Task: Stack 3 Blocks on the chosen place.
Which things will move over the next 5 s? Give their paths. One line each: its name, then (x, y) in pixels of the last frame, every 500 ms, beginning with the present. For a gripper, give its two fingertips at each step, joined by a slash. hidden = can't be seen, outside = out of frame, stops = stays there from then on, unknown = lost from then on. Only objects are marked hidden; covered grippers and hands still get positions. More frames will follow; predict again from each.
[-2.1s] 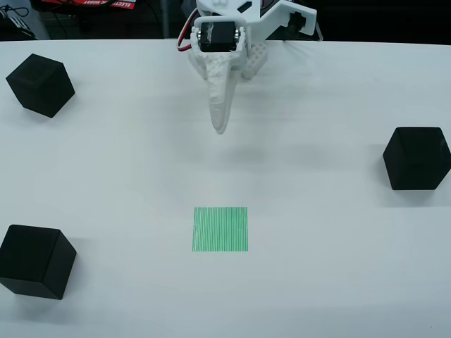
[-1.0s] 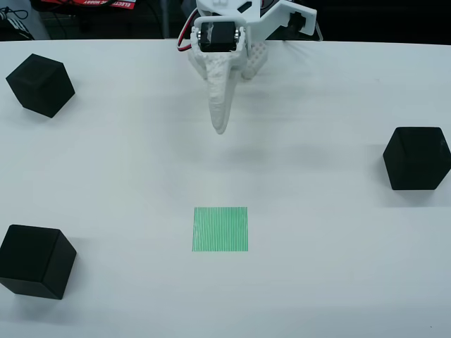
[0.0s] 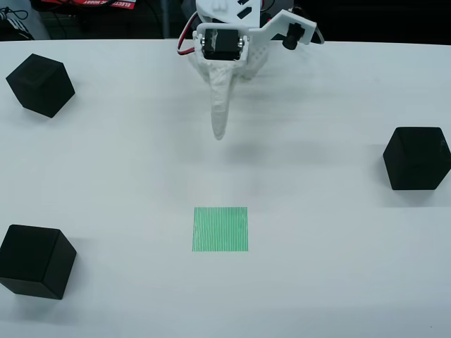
black cube: (417, 158) (417, 158) (417, 158) (417, 158) (417, 158) (418, 157) (421, 157) (423, 157) (412, 149) (362, 159) (294, 177)
white robot gripper: (220, 138)/(218, 139) (274, 73)/(294, 62) (333, 80)/(375, 70) (359, 108)/(408, 96) (376, 136)/(430, 122) (389, 154)/(444, 138) (396, 158)/(448, 141) (404, 161)/(450, 143) (393, 153)/(441, 138) (336, 159)/(396, 152) (265, 174)/(329, 174)

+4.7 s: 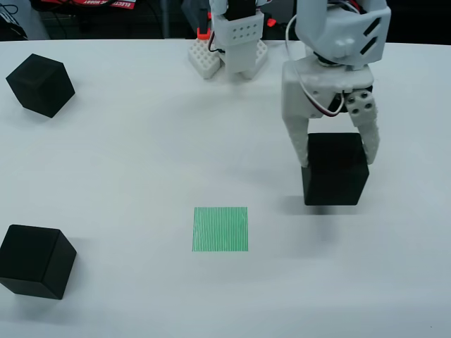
black cube: (335, 169) (267, 183) (213, 198) (212, 215) (216, 216) stops
white robot gripper: (305, 167)/(370, 164) (238, 179)/(302, 181) (183, 194)/(247, 199) (182, 212)/(246, 217) (187, 213)/(250, 217) (187, 211)/(251, 215) (187, 209)/(255, 212) (135, 173)/(213, 181) (37, 151)/(107, 173) (9, 164)/(72, 191) (1, 185)/(58, 214)

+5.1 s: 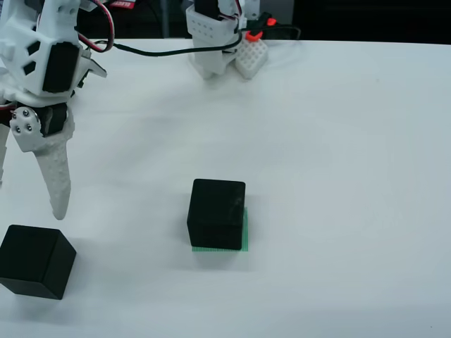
black cube: (36, 262) (36, 262) (36, 262) (36, 262) (36, 262) (36, 262) (36, 262) (50, 254) (108, 203) (186, 180) (228, 177)
white robot gripper: (0, 190)/(60, 220) (0, 194)/(56, 224) (0, 184)/(20, 216) (0, 195)/(45, 228) (0, 210)/(63, 243) (0, 229)/(71, 260) (1, 245)/(70, 271) (15, 240)/(83, 263) (67, 195)/(149, 210) (144, 178)/(226, 182) (190, 178)/(264, 177)

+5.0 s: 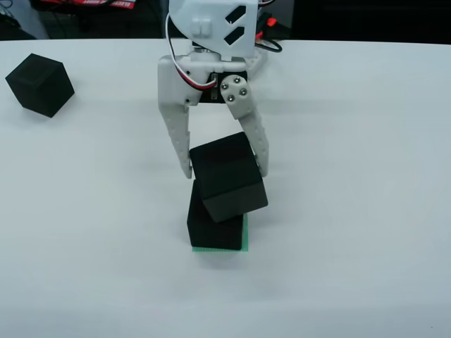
black cube: (228, 177) (214, 177) (210, 182) (210, 183) (215, 181) stops
white robot gripper: (190, 178)/(264, 177) (176, 177)/(250, 177) (171, 182)/(245, 183) (171, 182)/(247, 181) (180, 162)/(259, 159) (170, 114)/(244, 116) (125, 70)/(179, 87) (75, 36)/(115, 64) (36, 34)/(76, 66) (15, 48)/(58, 81) (18, 56)/(61, 89)

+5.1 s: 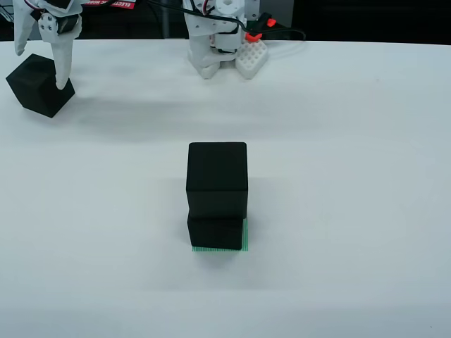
white robot gripper: (18, 56)/(61, 89) (20, 51)/(58, 87) (20, 50)/(58, 87) (47, 69)/(75, 103) (59, 42)/(55, 69) (60, 26)/(28, 48) (55, 45)/(10, 65) (59, 62)/(17, 87) (59, 66)/(23, 94) (55, 67)/(24, 92) (48, 70)/(32, 92)

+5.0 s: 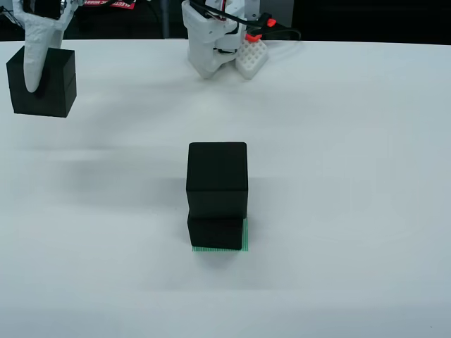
black cube: (42, 81) (107, 103) (202, 89) (203, 105) (204, 119) (200, 125) (202, 124) (210, 118) (207, 122) (208, 128) (213, 130)
white robot gripper: (48, 70)/(32, 92) (97, 82)/(116, 109) (173, 66)/(233, 85) (176, 84)/(234, 106) (178, 99)/(234, 124) (175, 104)/(229, 130) (176, 103)/(231, 129) (182, 96)/(243, 121) (180, 99)/(239, 125) (180, 105)/(239, 132) (180, 108)/(240, 132)

